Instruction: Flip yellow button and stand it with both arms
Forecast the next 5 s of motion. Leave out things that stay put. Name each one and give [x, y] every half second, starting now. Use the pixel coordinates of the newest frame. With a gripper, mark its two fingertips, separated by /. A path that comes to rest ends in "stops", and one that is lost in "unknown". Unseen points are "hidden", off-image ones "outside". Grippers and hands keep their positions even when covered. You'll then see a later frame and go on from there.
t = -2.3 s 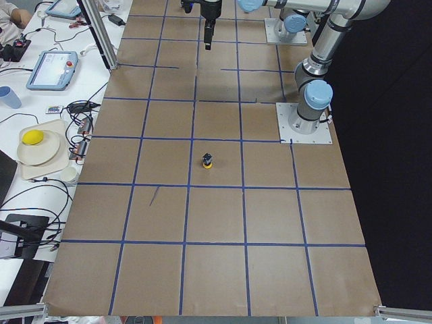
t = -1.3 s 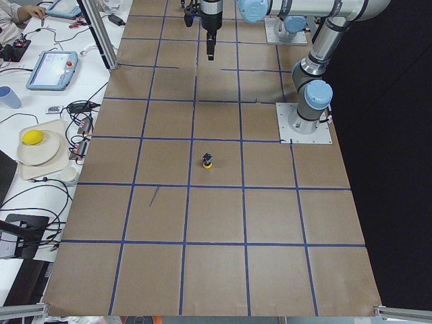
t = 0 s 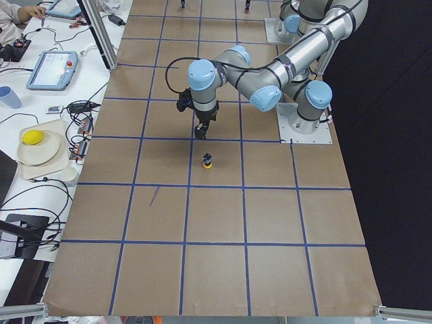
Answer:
yellow push button with black body: [207, 161] [207, 161] [207, 161] [207, 161] [207, 161] [207, 161] [207, 161] [206, 159] [204, 146] [202, 132] hidden
robot's left gripper: [204, 139]/[213, 122] [198, 152]/[211, 138] [197, 157]/[211, 144] [198, 164]/[211, 151] [204, 166]/[216, 153] [202, 164]/[213, 152] [201, 165]/[211, 154] [203, 163]/[208, 157] [201, 153]/[207, 147] [199, 113]/[204, 107] [199, 66]/[202, 58]

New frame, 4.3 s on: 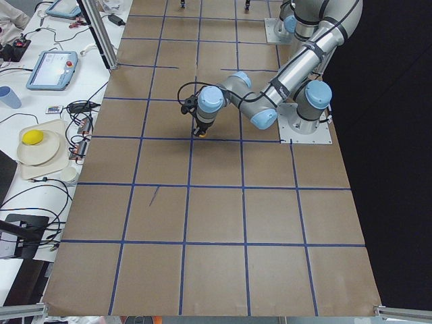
robot's left gripper: [200, 133]/[205, 127] [198, 84]/[202, 77] [202, 38]/[204, 30] [206, 10]/[208, 1] outside outside outside outside outside outside outside

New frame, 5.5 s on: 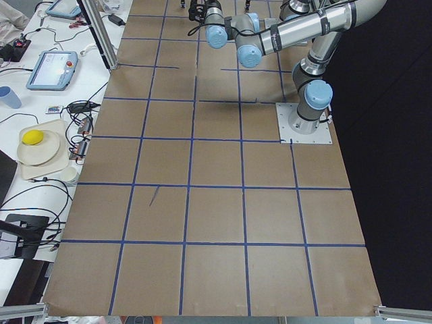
robot's left gripper: [207, 6]/outside [204, 24]/[205, 2] [203, 47]/[204, 27] [204, 54]/[205, 40] [203, 54]/[205, 40] [204, 59]/[207, 46] [202, 60]/[206, 47] [202, 60]/[205, 47] [203, 59]/[205, 46] [201, 51]/[205, 38] [203, 52]/[206, 39]
robot's right gripper: outside outside outside outside outside outside outside outside outside outside [217, 1]/outside

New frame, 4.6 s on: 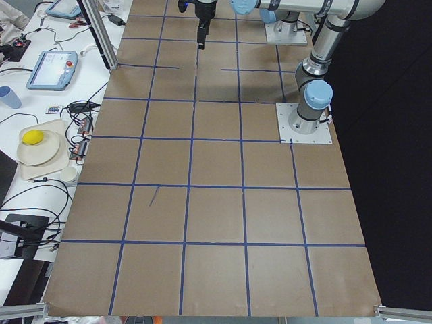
robot's right gripper: outside [217, 1]/outside [218, 3]/[213, 1] [221, 1]/outside outside outside outside outside outside outside outside

